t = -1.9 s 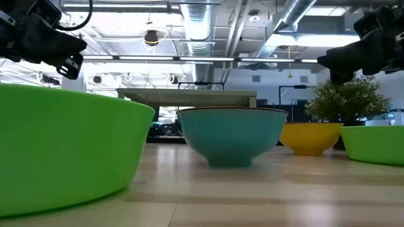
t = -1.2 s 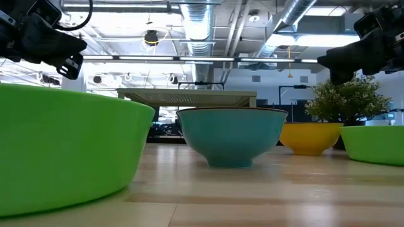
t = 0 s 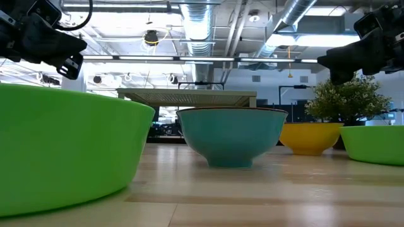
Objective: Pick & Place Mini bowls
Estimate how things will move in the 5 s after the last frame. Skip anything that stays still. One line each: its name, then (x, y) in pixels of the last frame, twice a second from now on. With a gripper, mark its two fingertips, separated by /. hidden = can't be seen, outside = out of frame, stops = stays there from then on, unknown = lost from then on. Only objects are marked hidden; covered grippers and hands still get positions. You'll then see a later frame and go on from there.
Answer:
robot's left gripper: (84, 45)/(84, 45) (84, 45)/(83, 45) (84, 45)/(83, 45) (84, 45)/(83, 45) (84, 45)/(84, 45) (86, 28)/(86, 28) (97, 8)/(96, 7) (144, 34)/(145, 31) (162, 25)/(164, 21) stops
robot's right gripper: (326, 56)/(318, 61) (326, 56)/(318, 61) (326, 56)/(318, 61) (326, 56)/(318, 61) (326, 56)/(318, 61) (326, 55)/(318, 61) (321, 14)/(316, 20) (329, 9)/(318, 18) (314, 74)/(308, 80) (320, 120)/(314, 123) (318, 127)/(313, 129)

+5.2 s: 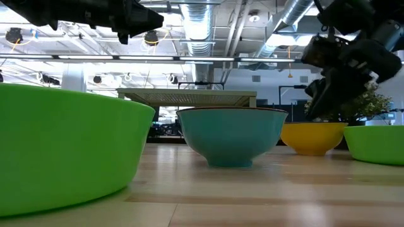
yellow bowl: (313, 138) (317, 134) (313, 137) (312, 138) (306, 134) (288, 113) (243, 35) (210, 54) (193, 73) (189, 79) (187, 80)
green plastic bowl: (382, 145) (389, 145) stops
robot's right gripper: (311, 117)/(306, 119) (320, 145)/(314, 146) (304, 119)/(298, 122) (309, 118)/(299, 122) (310, 137)/(300, 138) (298, 102)/(297, 103) (234, 14)/(234, 14) (204, 53)/(204, 53) (187, 75)/(187, 75) (189, 82)/(188, 82) (197, 70)/(194, 69)

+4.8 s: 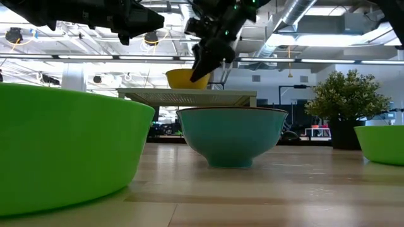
teal bowl: (232, 136) (232, 136) (232, 136) (232, 136) (232, 136) (232, 136) (232, 136) (236, 131) (242, 124) (254, 127) (249, 115)
robot's right gripper: (191, 80)/(189, 79) (218, 38)/(212, 36) outside (304, 34)/(294, 42) (327, 67)/(316, 71) (271, 66)/(266, 73) (245, 82)/(240, 90) (239, 121)/(237, 125) (245, 141)/(244, 143) (241, 130)/(241, 131) (238, 112)/(238, 112)

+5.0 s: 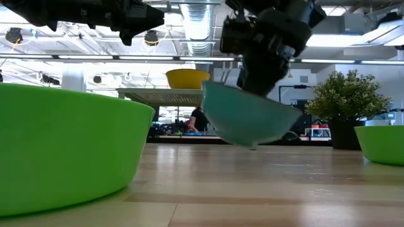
teal bowl: (249, 115) (249, 92) (249, 69) (243, 70) (237, 77) (236, 79) (235, 81) (233, 82) stops
robot's right gripper: (238, 112)/(238, 112) (238, 81)/(238, 81) (238, 63)/(238, 63) (240, 62)/(240, 62) (238, 77)/(238, 78) (240, 78)/(240, 79) (237, 85)/(237, 85) (239, 87)/(240, 88) (236, 76)/(237, 78) (232, 64)/(233, 65) (233, 69)/(233, 70)

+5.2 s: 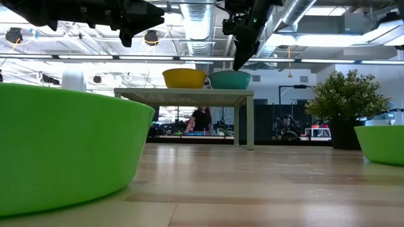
green plastic bowl: hidden hidden hidden hidden hidden hidden hidden hidden hidden (132, 39) (132, 52)
robot's left gripper: (164, 19)/(164, 13) (163, 9)/(160, 2) outside (159, 16)/(157, 8) (112, 78)/(110, 69) (82, 106)/(82, 101) (90, 110)/(90, 106) (79, 142)/(79, 141) (89, 112)/(89, 112) (116, 48)/(116, 48) (129, 48)/(129, 48)
robot's right gripper: (234, 70)/(234, 70) (235, 51)/(235, 53) (283, 7)/(278, 14) (284, 34)/(277, 41) (274, 35)/(268, 40) (266, 27)/(261, 30) (265, 25)/(260, 27) (265, 25)/(260, 28) (265, 24)/(260, 28) (265, 24)/(260, 28) (262, 31)/(258, 36)

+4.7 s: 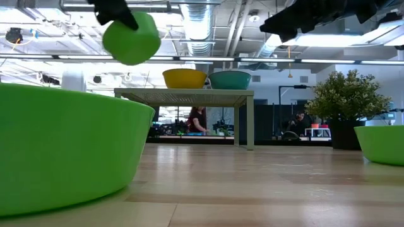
green plastic bowl: (132, 39) (133, 63) (135, 82) (139, 81) (140, 81) stops
green plastic bowl: (68, 148) (68, 148) (68, 148) (68, 148) (68, 148) (68, 148) (68, 148) (68, 148) (68, 148) (68, 148) (97, 99)
robot's left gripper: (137, 29)/(137, 29) (132, 65)/(132, 65) (133, 85)/(133, 86) (138, 83)/(138, 83) (144, 81)/(143, 82) (149, 74)/(148, 76) (149, 40)/(149, 36) (142, 34)/(139, 22) (122, 81)/(115, 64) (108, 127)/(99, 115) (90, 132)/(84, 126)
robot's right gripper: (265, 24)/(260, 29) (258, 44)/(254, 49) (254, 43)/(250, 47) (252, 49)/(249, 52) (251, 51)/(248, 54) (251, 51)/(248, 54) (251, 51)/(248, 54) (251, 56)/(249, 60) (250, 65)/(248, 69) stops

